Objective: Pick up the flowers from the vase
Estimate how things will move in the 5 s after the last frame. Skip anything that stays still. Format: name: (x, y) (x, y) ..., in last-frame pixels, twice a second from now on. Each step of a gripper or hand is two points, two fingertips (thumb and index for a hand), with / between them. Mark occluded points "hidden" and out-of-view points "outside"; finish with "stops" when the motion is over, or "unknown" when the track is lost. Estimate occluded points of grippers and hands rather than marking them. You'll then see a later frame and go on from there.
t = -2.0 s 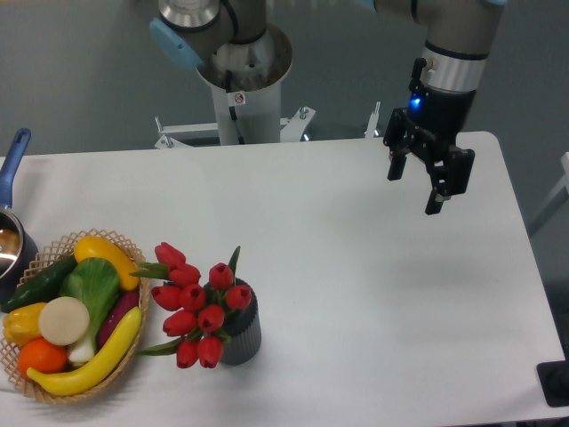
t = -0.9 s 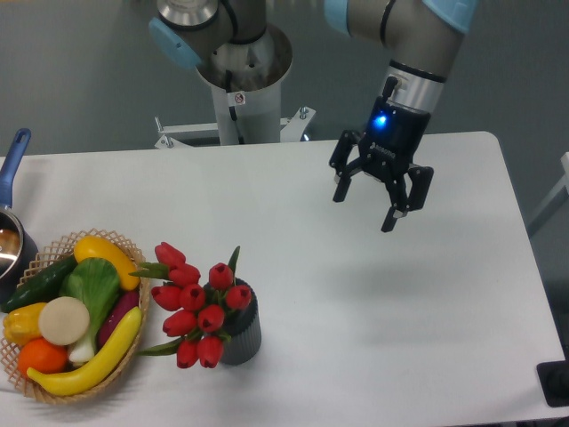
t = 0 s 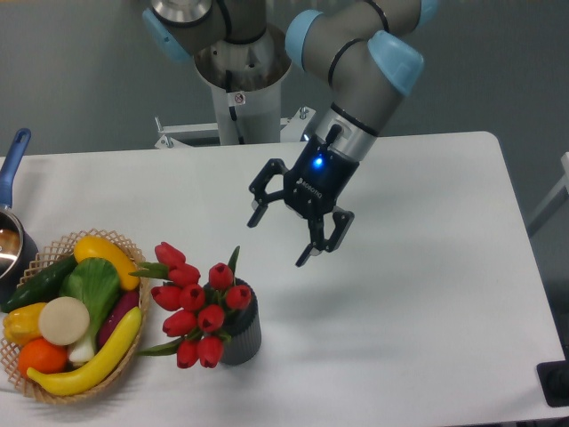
red tulip bouquet: (201, 309) (201, 309) (200, 308) (200, 308) (199, 307) (196, 306) (194, 308) (192, 311) (194, 363) (210, 375) hidden
dark grey ribbed vase: (233, 324) (233, 324) (233, 324) (233, 324) (233, 324) (233, 324) (233, 324) (232, 326) (235, 335) (249, 350) (278, 365)
gripper: (295, 263)/(251, 227) (264, 287)/(224, 247) (245, 304)/(208, 262) (238, 319)/(202, 276) (228, 317)/(204, 288) (223, 314)/(206, 293) (221, 312)/(202, 291) (219, 305)/(197, 283) (229, 293)/(205, 269) (245, 294)/(208, 259) (326, 265)/(288, 240)

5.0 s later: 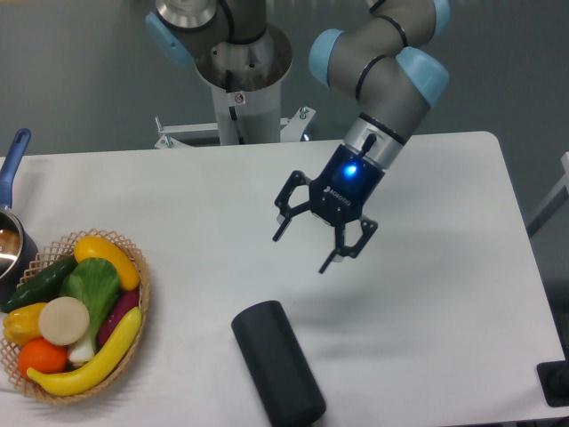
red tulip bouquet: hidden (378, 424) (236, 326) (222, 262) (216, 229) stops
dark grey ribbed vase: (278, 365) (296, 343) (213, 322) (212, 289) (210, 270) stops
human hand: outside (336, 413)/(349, 370) (227, 349)/(199, 288) (225, 307)/(183, 259) (225, 290)/(164, 242) outside outside outside outside outside outside
gripper: (326, 265)/(288, 240) (305, 274)/(256, 238) (315, 260)/(263, 226) (331, 229)/(273, 201) (339, 214)/(282, 191) (334, 212)/(276, 189) (329, 214)/(273, 190) (306, 223)/(252, 196) (267, 248)/(216, 215) (286, 224)/(232, 190) (310, 196)/(257, 166)

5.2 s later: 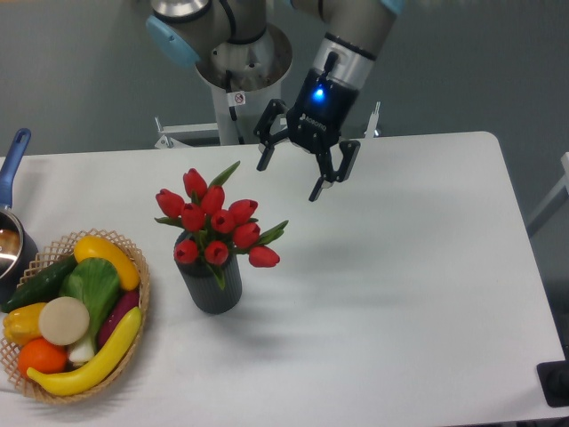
red tulip bouquet: (215, 230) (215, 230) (215, 230) (215, 230) (215, 230) (214, 230) (206, 232) (199, 233) (202, 227) (205, 217) (208, 191)
gripper: (313, 197)/(265, 170) (272, 214)/(232, 181) (237, 236)/(202, 198) (231, 244)/(196, 205) (235, 250)/(200, 210) (231, 264)/(197, 224) (215, 260)/(191, 231) (209, 257)/(191, 235) (206, 255)/(189, 234) (213, 241)/(192, 219) (212, 221)/(190, 199)

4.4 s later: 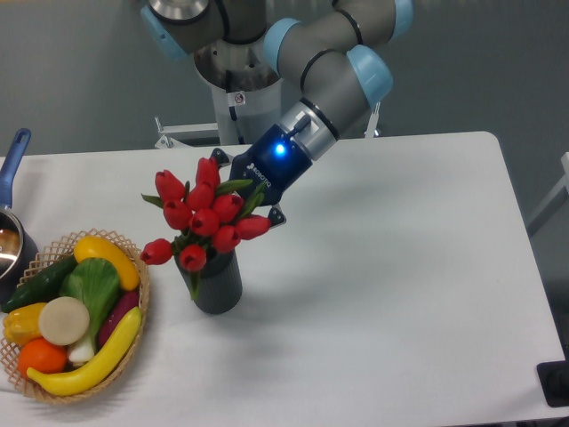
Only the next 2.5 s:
red tulip bouquet: (204, 222) (207, 197) (210, 172) (242, 177) (286, 198) (311, 210)
gripper: (210, 245)/(191, 223) (209, 227)/(188, 205) (214, 201)/(189, 178) (222, 182)/(195, 158) (298, 234)/(270, 210) (304, 244)/(276, 220)

